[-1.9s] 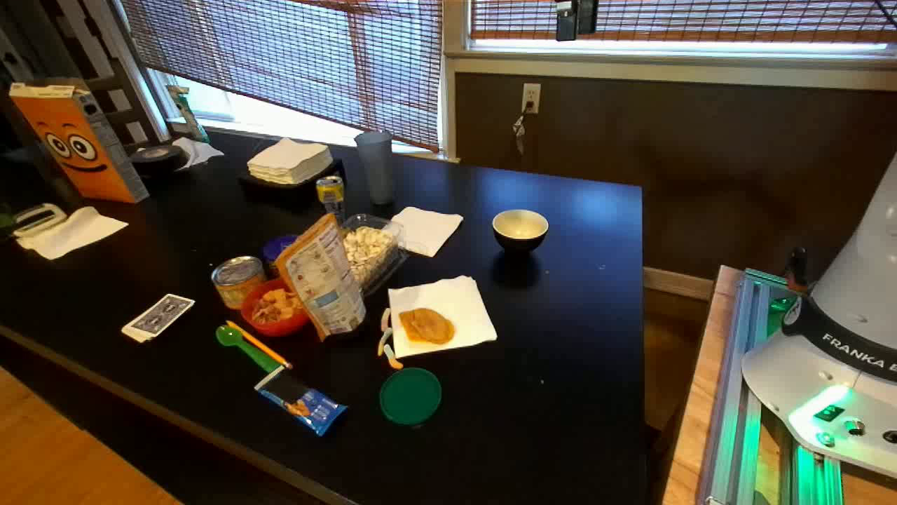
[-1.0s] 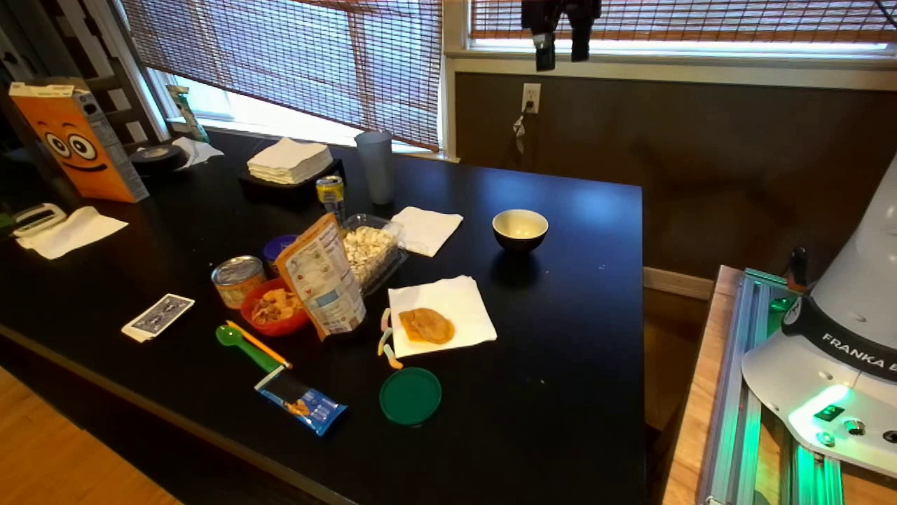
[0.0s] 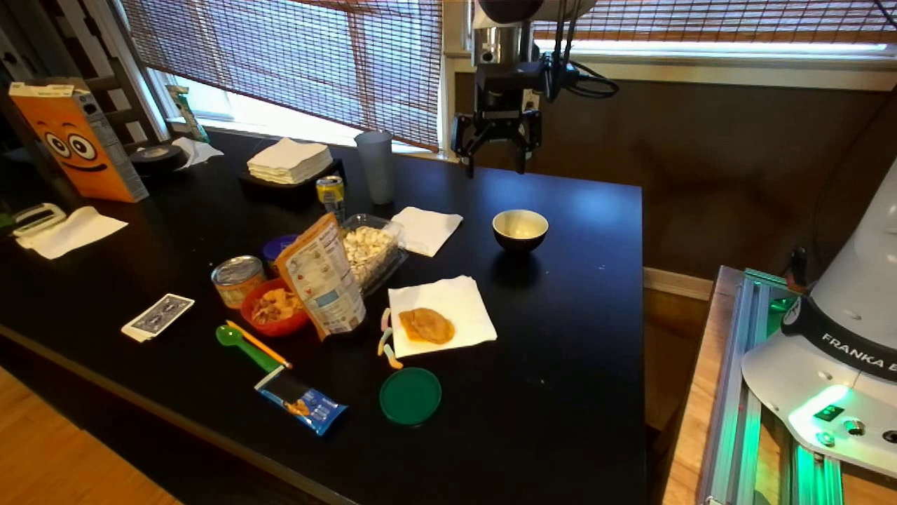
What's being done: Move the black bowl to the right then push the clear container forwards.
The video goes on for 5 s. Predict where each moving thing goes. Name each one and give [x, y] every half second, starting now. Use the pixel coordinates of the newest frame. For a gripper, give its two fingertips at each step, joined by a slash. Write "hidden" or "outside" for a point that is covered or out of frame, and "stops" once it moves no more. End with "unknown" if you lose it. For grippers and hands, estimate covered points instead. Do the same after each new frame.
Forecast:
black bowl with cream interior: [520, 231] [520, 231] [520, 231] [520, 231] [520, 231] [519, 231] [524, 216] [522, 209] stops
gripper: [518, 173]/[472, 177] [511, 186]/[464, 189] [499, 214]/[456, 212] [507, 215]/[468, 213] [498, 228]/[479, 228] [494, 224]/[490, 224] [501, 208]/[498, 208] [499, 202]/[496, 202] [501, 203]/[495, 203] [509, 187]/[483, 191] [486, 158]/[445, 171]

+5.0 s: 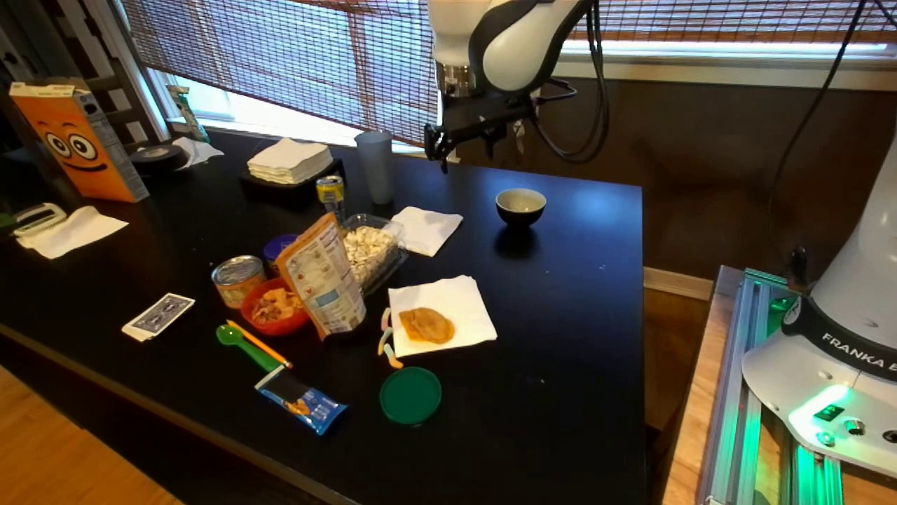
clear plastic food container: [364, 254] [364, 254] [364, 254] [364, 254] [364, 254] [364, 254] [364, 255] [363, 255] [366, 254] [370, 253] [392, 249]
gripper: [486, 158]/[445, 171] [457, 168]/[415, 181] [425, 179]/[383, 189] [395, 195]/[360, 206] [397, 206]/[370, 217] [391, 221]/[374, 229] [391, 223]/[378, 229] [388, 226]/[382, 229] [389, 229]/[388, 230] [397, 227]/[396, 228] [418, 227]/[417, 227]

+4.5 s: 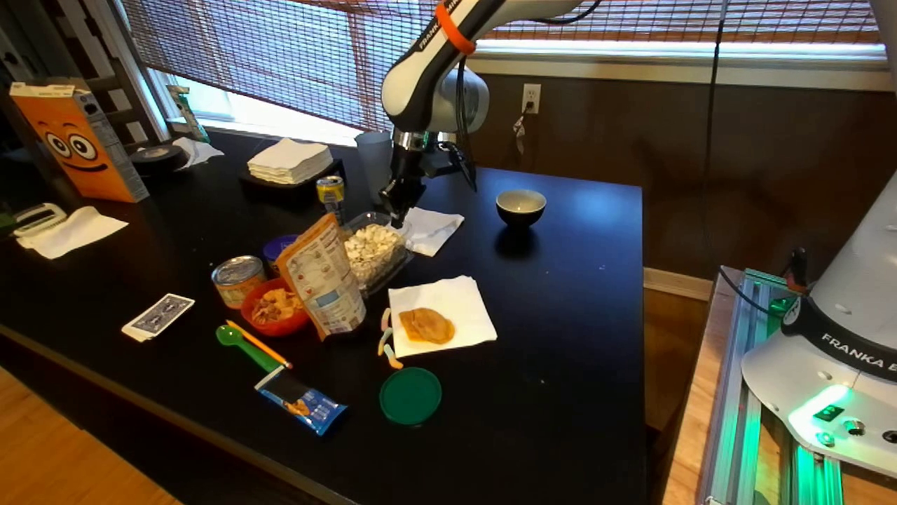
clear plastic food container: [370, 252] [394, 249] [418, 245] [442, 241] [463, 238] [461, 244] [465, 247] [477, 246] stops
white paper napkin: [426, 230] [429, 226] [432, 221] [435, 217] stops
gripper: [398, 227]/[397, 227] [420, 227]/[419, 227] [449, 227]/[448, 228] [476, 221]/[475, 221] [495, 215]/[494, 215] [488, 218]/[487, 219] [486, 220]/[486, 220] [494, 215]/[493, 218] [489, 178]/[476, 192] [500, 141]/[466, 160] [473, 146]/[429, 170]

